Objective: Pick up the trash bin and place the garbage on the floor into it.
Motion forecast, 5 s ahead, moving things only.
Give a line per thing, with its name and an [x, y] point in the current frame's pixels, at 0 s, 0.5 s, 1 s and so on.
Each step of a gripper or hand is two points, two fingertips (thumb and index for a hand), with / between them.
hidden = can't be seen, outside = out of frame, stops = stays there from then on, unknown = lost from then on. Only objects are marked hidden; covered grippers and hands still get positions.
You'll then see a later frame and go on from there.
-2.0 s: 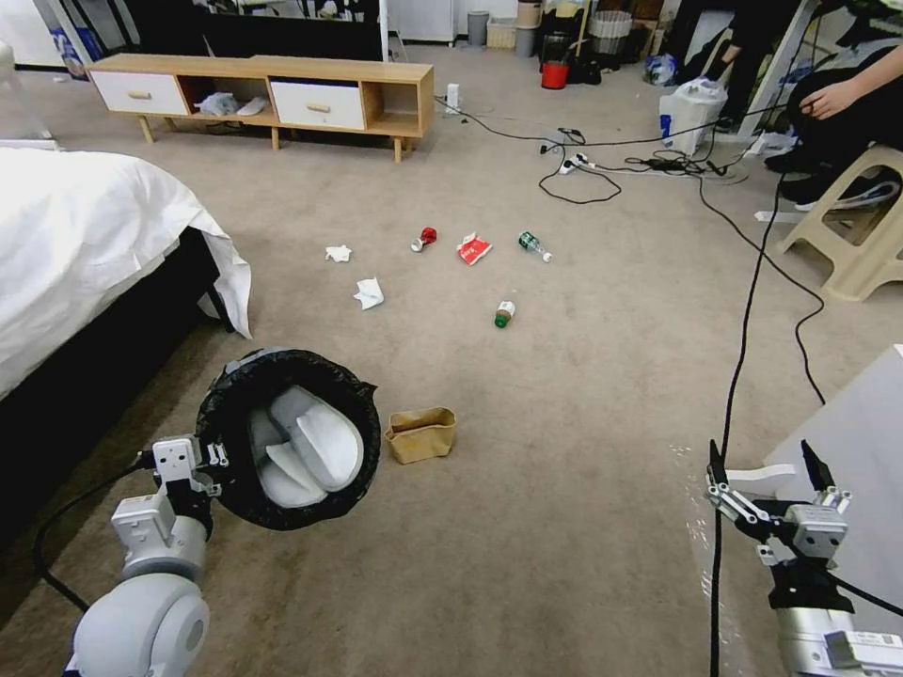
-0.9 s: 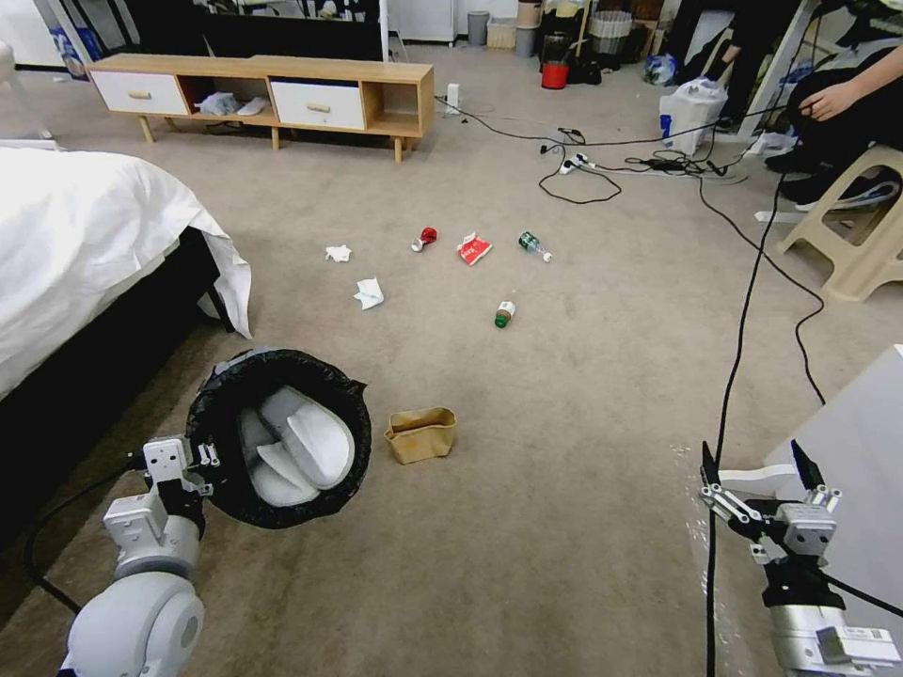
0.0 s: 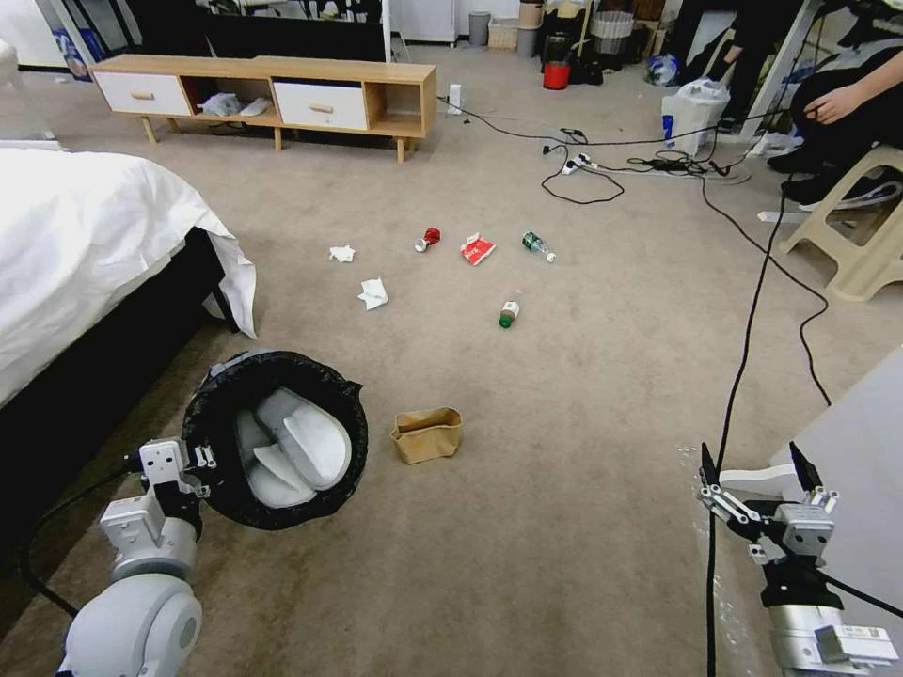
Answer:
black-lined trash bin: [275, 440] [274, 441] [274, 441] [276, 444] [277, 445] [276, 444] [275, 445] [274, 448] [273, 453] [266, 462] [258, 462]
brown paper bag: [427, 436] [459, 434] [467, 434] [467, 438] [469, 458] [472, 506] [474, 536] stops
green-capped tea bottle: [509, 309] [533, 309] [539, 309] [540, 312] [543, 323] [551, 347] [556, 363] stops
seated person's hand: [806, 107]/[808, 116] [837, 106]/[841, 114] [834, 103]/[840, 111] [829, 118]/[833, 126] [833, 134]/[836, 144] [851, 149]/[856, 162] [862, 151]/[870, 164] [866, 145]/[868, 156] stops
robot's left gripper: [199, 429]/[201, 429] [198, 431]/[200, 431] [199, 432]/[200, 431] [203, 434]/[204, 434] [202, 435]/[203, 434] [200, 434]/[202, 434] [199, 433]/[200, 433] [198, 433]/[199, 432] [196, 442]/[198, 442] [194, 448]/[195, 448] [184, 460]/[185, 460]
robot's right gripper: [793, 450]/[705, 449] [792, 450]/[705, 449] [788, 449]/[702, 449] [782, 448]/[697, 448] [783, 449]/[698, 449] [781, 449]/[696, 449] [775, 450]/[690, 451] [739, 443]/[660, 447] [689, 424]/[626, 442] [658, 416]/[609, 445] [555, 442]/[517, 474]

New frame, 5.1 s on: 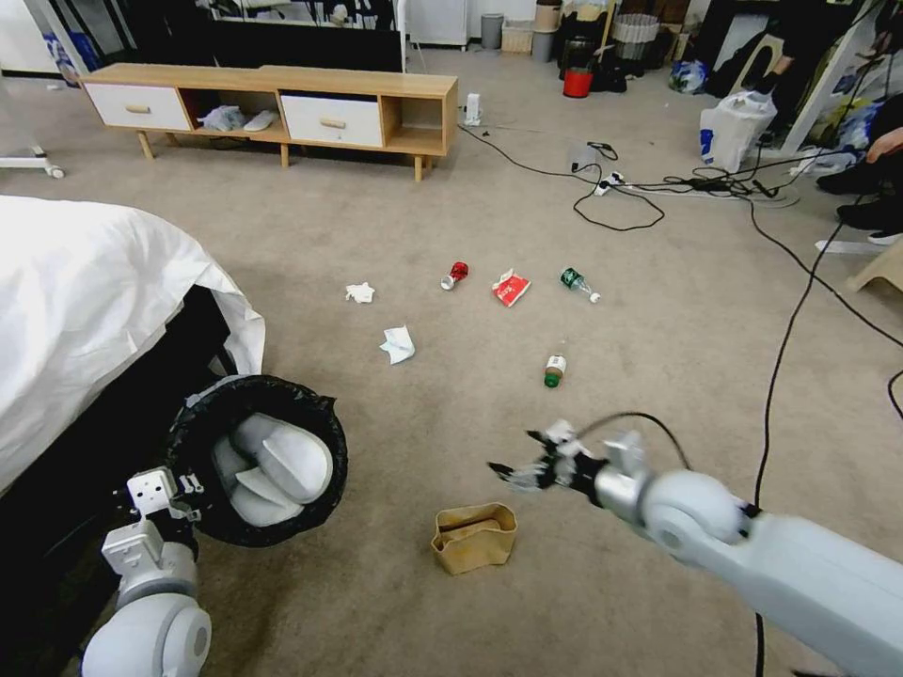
black-lined trash bin: [257, 461] [247, 457] [242, 461] [241, 464] [241, 471] [241, 477] [244, 481] [243, 486] [237, 491] [228, 500] [220, 508]
robot's left gripper: [181, 460]/[182, 460] [167, 461]/[169, 460] [159, 469]/[161, 468] [160, 473]/[162, 472] [159, 480]/[161, 479] [161, 489]/[162, 488] [167, 492]/[168, 491] [167, 495]/[169, 495] [158, 501]/[160, 500] [148, 512]/[150, 511] [139, 522]/[141, 521]
robot's right gripper: [532, 435]/[494, 465] [442, 451]/[406, 488] [442, 480]/[418, 528] [476, 496]/[461, 548] [506, 498]/[495, 547] [512, 500]/[502, 547] [515, 483]/[503, 526] [506, 463]/[493, 504] [494, 473]/[482, 514] [484, 494]/[474, 536] [475, 503]/[465, 546]

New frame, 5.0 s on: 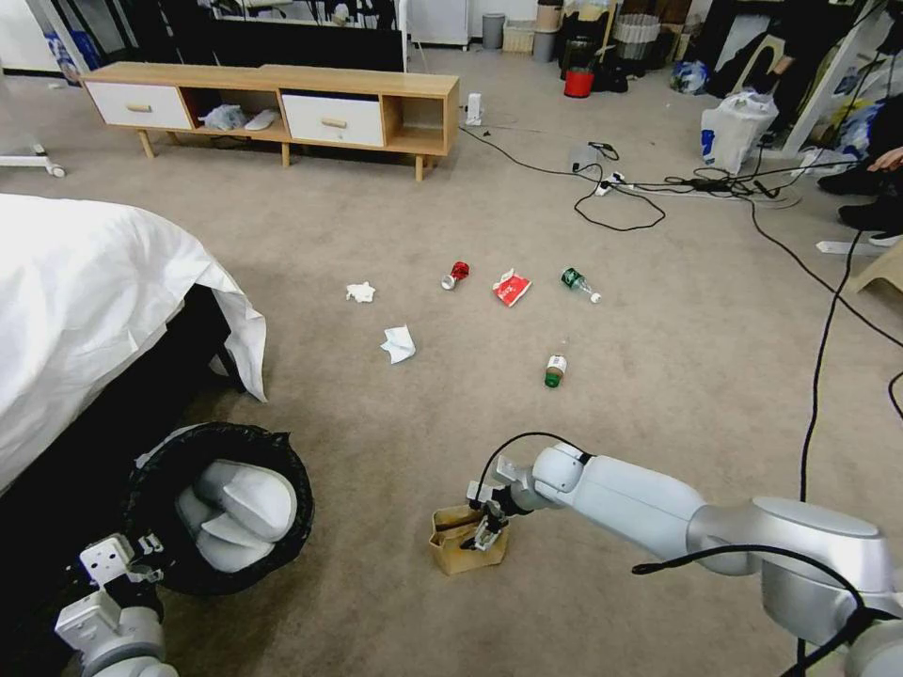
black-lined trash bin: [220, 508] [222, 504] [227, 501] [236, 494] [254, 477] [287, 474] [334, 499] [390, 513] [424, 518] [450, 521] [448, 516]
brown paper bag: [470, 539] [452, 538] [430, 536] [413, 514] [429, 456] [481, 389] [534, 329] [512, 318] [478, 357] [445, 404] [433, 442]
robot's left gripper: [139, 522]/[141, 521] [144, 521]/[145, 521] [153, 516]/[154, 515] [158, 509]/[160, 508] [179, 482]/[180, 482] [209, 460]/[210, 460] [261, 485]/[262, 485] [311, 504]/[311, 504] [333, 508]/[333, 508] [388, 501]/[389, 501] [385, 500]/[386, 500]
robot's right gripper: [475, 503]/[465, 546] [455, 508]/[446, 545] [427, 517]/[424, 531] [407, 511]/[407, 512] [413, 439]/[413, 439] [518, 378]/[518, 378] [560, 317]/[560, 317] [538, 300]/[538, 300] [523, 304]/[523, 304] [478, 352]/[477, 352] [446, 414]/[446, 414]

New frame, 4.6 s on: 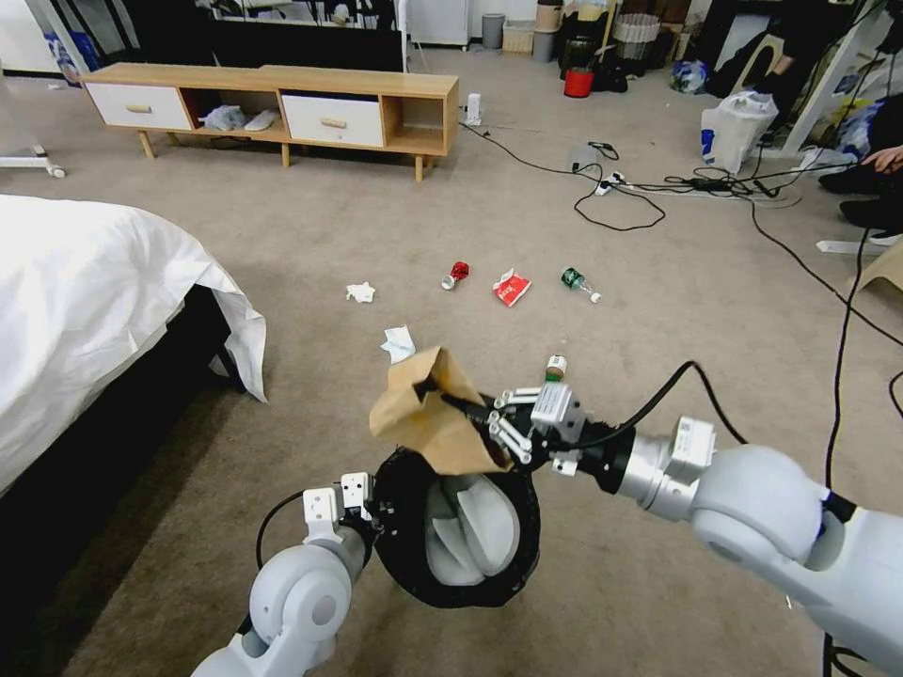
black-lined trash bin: [456, 522] [446, 514] [440, 507] [442, 505] [435, 500] [436, 502] [437, 505] [436, 504] [428, 494] [413, 485] [377, 496]
brown paper bag: [439, 413] [431, 449] [423, 479] [419, 484] [425, 491] [421, 493] [417, 495] [413, 495] [405, 489] [391, 483] [357, 493]
robot's left gripper: [394, 503]/[394, 503] [382, 500]/[382, 500] [368, 503]/[368, 503] [373, 501]/[374, 501] [366, 494]/[366, 494] [360, 494]/[360, 494] [364, 498]/[365, 498] [364, 500]/[364, 500] [361, 496]/[362, 495] [356, 499]/[357, 499] [318, 519]/[319, 519]
robot's right gripper: [467, 366]/[467, 366] [444, 426]/[444, 427] [430, 463]/[430, 463] [422, 471]/[422, 471] [432, 480]/[431, 480] [432, 480]/[432, 480] [435, 456]/[423, 490] [441, 435]/[417, 503] [466, 377]/[436, 447] [543, 297]/[498, 358] [565, 319]/[517, 358]

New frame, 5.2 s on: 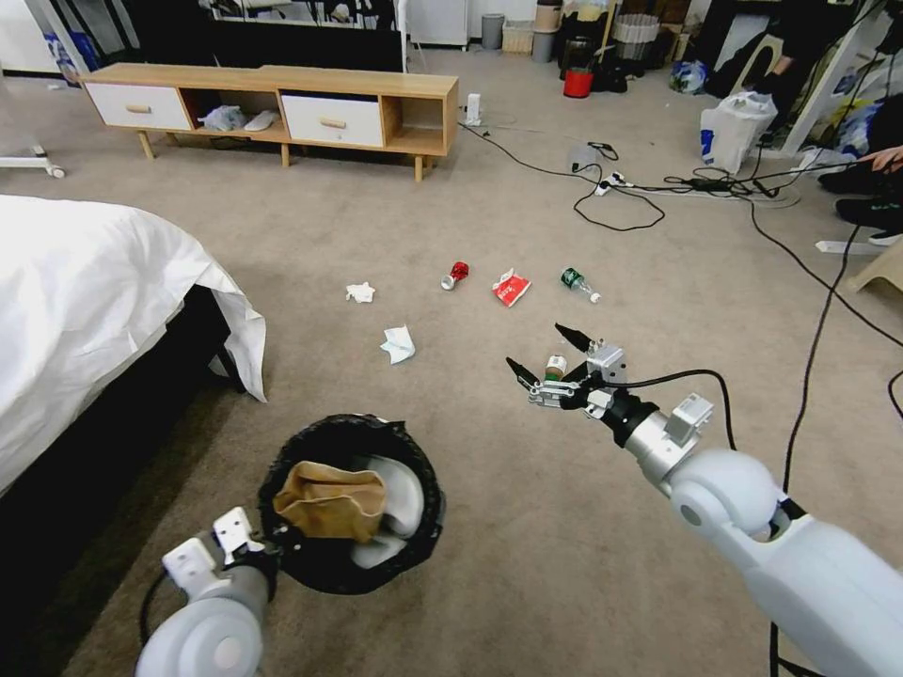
black-lined trash bin: [351, 504] [309, 495] [310, 477] [320, 471] stops
brown paper bag: [332, 501] [291, 488] [291, 468] [301, 463] stops
green-capped tea bottle: [556, 364] [556, 364] [556, 364] [556, 364] [556, 364] [559, 380] [569, 414] [582, 457] [597, 511] [607, 545] [611, 557]
robot's left gripper: [280, 523]/[281, 522] [238, 502]/[238, 502] [236, 478]/[236, 478] [247, 467]/[247, 467] stops
robot's right gripper: [561, 328]/[512, 360] [640, 327]/[579, 347] [705, 349]/[634, 367] [723, 368]/[645, 388] [724, 378]/[645, 397] [730, 377]/[651, 397] [730, 383]/[650, 402] [730, 388]/[651, 408] [731, 390]/[651, 411] [727, 393]/[648, 414] [705, 398]/[633, 416]

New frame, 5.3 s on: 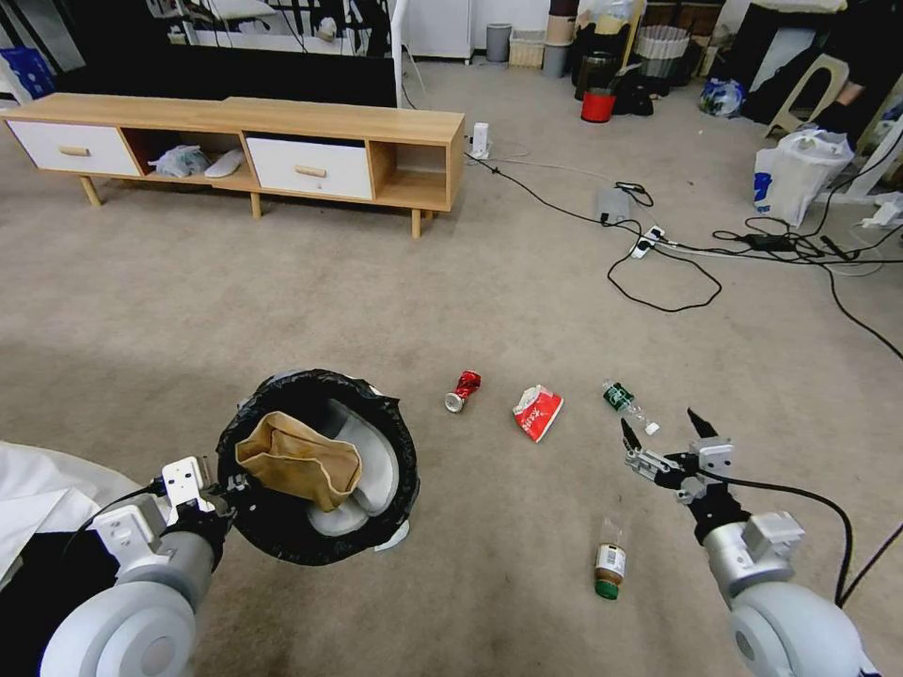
black-lined trash bin: [317, 467] [310, 450] [309, 445] [310, 449] [309, 454] [304, 456] [300, 457] [299, 457] [303, 459] [309, 461] [326, 472]
brown paper bag: [299, 460] [292, 444] [290, 439] [290, 443] [289, 449] [285, 451] [282, 451] [281, 451] [284, 453] [289, 456] [306, 465]
green-capped tea bottle: [611, 557] [611, 557] [611, 557] [611, 557] [611, 557] [611, 557] [609, 557] [606, 557] [611, 549] [621, 536] [636, 458]
robot's left gripper: [244, 466]/[244, 466] [232, 447]/[232, 447] [239, 448]/[240, 447] [241, 451]/[241, 451] [238, 455]/[238, 455] [233, 457]/[233, 457] [228, 458]/[228, 458] [228, 459]/[228, 459] [230, 459]/[230, 459] [239, 462]/[240, 462] [258, 471]/[258, 471]
robot's right gripper: [690, 421]/[624, 427] [665, 487]/[607, 474] [627, 529]/[573, 514] [638, 540]/[585, 525] [644, 553]/[591, 534] [636, 558]/[585, 538] [627, 556]/[578, 537] [623, 554]/[583, 539] [615, 550]/[599, 544] [625, 524]/[611, 520] [646, 435]/[631, 432]

